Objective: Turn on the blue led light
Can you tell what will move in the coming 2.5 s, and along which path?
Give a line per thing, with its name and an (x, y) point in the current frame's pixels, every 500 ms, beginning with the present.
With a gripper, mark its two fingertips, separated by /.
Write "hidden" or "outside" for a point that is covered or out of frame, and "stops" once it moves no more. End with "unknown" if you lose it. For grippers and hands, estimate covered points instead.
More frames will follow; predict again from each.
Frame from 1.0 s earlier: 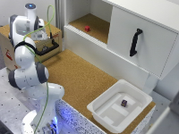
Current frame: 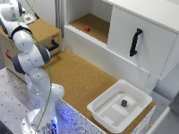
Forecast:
white robot gripper: (22, 35)/(23, 34) (23, 35)/(24, 34) (24, 34)/(25, 34) (25, 34)/(26, 33) (26, 32)/(27, 31) (26, 30)/(27, 30)

